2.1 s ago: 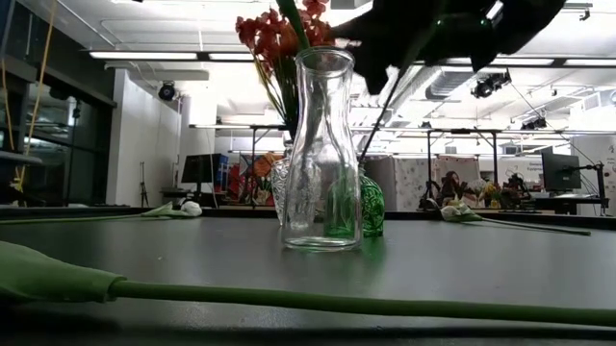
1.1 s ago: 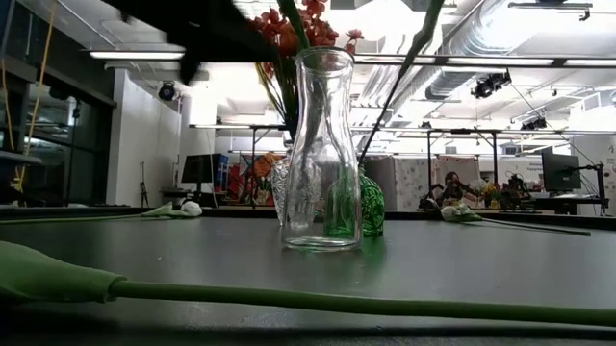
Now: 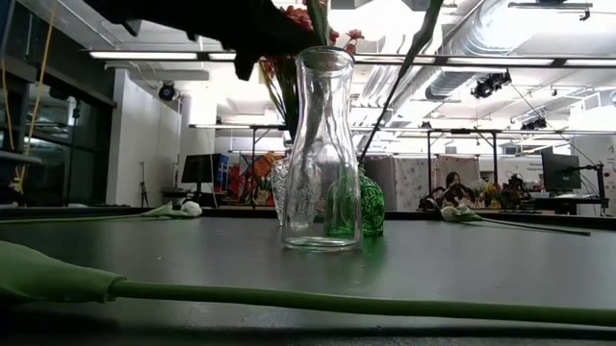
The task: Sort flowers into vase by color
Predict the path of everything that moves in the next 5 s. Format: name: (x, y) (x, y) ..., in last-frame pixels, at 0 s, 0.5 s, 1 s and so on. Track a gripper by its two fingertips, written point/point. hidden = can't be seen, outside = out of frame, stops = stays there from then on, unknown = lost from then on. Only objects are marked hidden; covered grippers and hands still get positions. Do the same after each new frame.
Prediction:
white rose with green stem: (130, 214) (130, 214) (130, 214) (130, 214) (130, 214) (134, 201) (163, 103) hidden hidden hidden (325, 17)
left gripper: (322, 41)/(319, 40) (207, 106)/(199, 99) (140, 156)/(130, 147) (144, 186)/(138, 180) (149, 215)/(147, 212) (152, 201)/(149, 199) (174, 89)/(170, 87) outside outside outside outside

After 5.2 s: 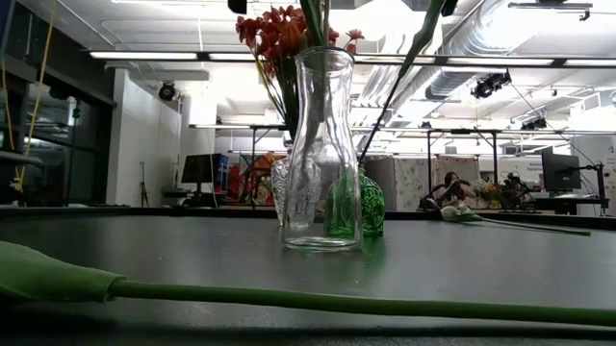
white rose with green stem: (325, 17) (324, 61) (323, 104) stops
right gripper: outside outside outside outside outside outside (75, 161)/(154, 186) (19, 306)/(85, 286) (142, 309)/(154, 293) outside outside

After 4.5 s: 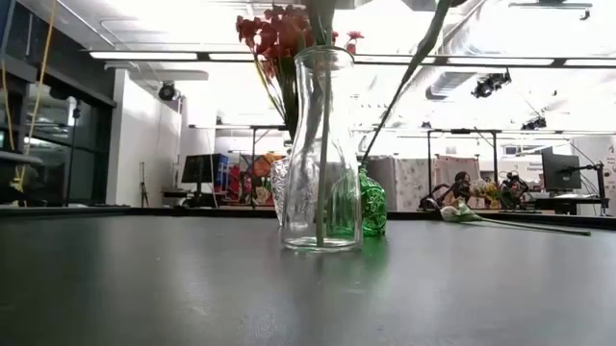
flower with thick green stem and broad leaf: hidden hidden hidden (330, 31) (327, 25) (320, 73) (317, 108) stops
right gripper: outside outside outside outside outside outside outside outside outside (459, 200)/(485, 203) (463, 214)/(484, 215)

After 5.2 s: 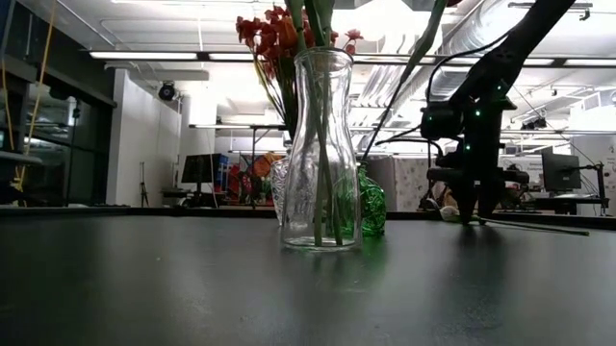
white tulip with green stem: (497, 220) (510, 194) hidden hidden hidden hidden hidden hidden hidden (335, 63) (327, 106)
right gripper: (465, 224)/(483, 224) (485, 181)/(491, 181) outside outside outside outside outside outside outside outside outside

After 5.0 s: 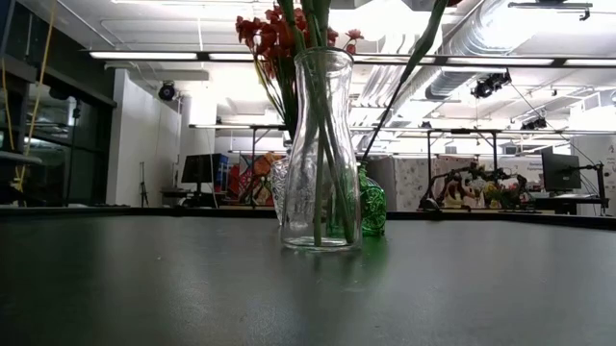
left gripper: outside outside (164, 6)/(161, 3) (156, 15)/(153, 12) (156, 16)/(153, 12) (157, 17)/(154, 13) (157, 18)/(154, 14) stops

